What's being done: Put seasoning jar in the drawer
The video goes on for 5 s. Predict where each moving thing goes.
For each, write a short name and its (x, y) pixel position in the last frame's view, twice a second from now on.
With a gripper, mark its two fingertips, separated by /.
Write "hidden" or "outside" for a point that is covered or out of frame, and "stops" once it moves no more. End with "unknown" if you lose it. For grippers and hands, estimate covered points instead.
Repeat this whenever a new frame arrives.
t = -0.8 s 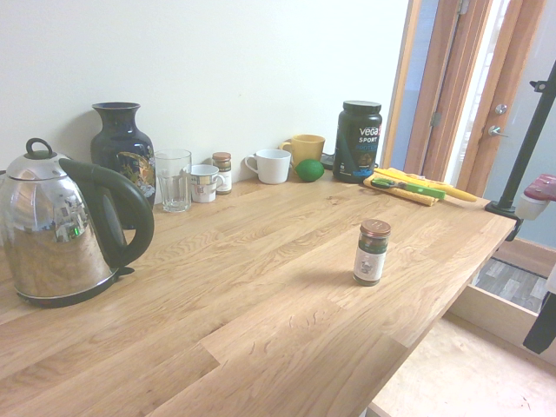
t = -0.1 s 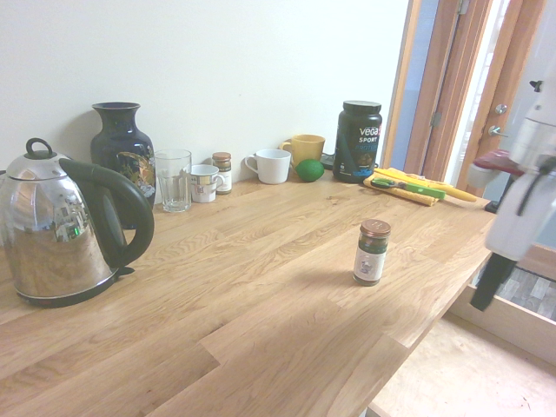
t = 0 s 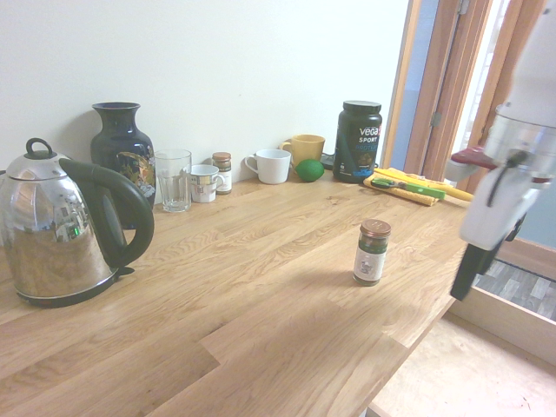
seasoning jar with copper lid: (371, 253) (371, 253) (371, 253) (371, 253) (371, 253) (371, 253) (370, 254) (368, 248) (380, 238) (430, 246) (491, 283)
robot gripper with black fingers: (457, 298)/(480, 273) (379, 268)/(406, 248) (371, 272)/(399, 253) (363, 276)/(392, 258) (354, 281)/(385, 262) (359, 280)/(383, 266) (362, 280)/(382, 269) (359, 275)/(379, 264) (370, 266)/(389, 256) (419, 275)/(435, 263) (482, 314)/(495, 300)

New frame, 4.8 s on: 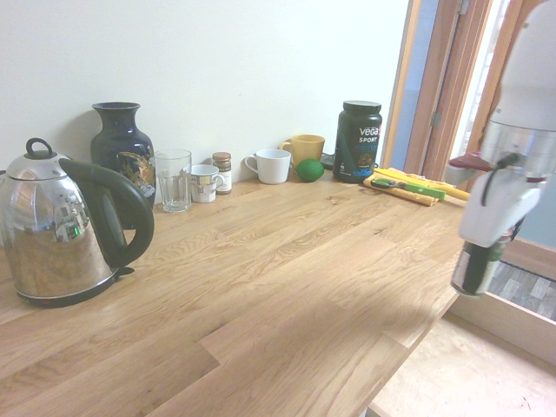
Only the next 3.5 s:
seasoning jar with copper lid: (480, 261) (508, 317) (537, 374) (529, 400) (500, 408) (469, 406) (460, 406) (460, 406)
robot gripper with black fingers: (468, 291)/(482, 277) (502, 348)/(515, 334) (536, 406)/(548, 391) outside outside outside outside outside

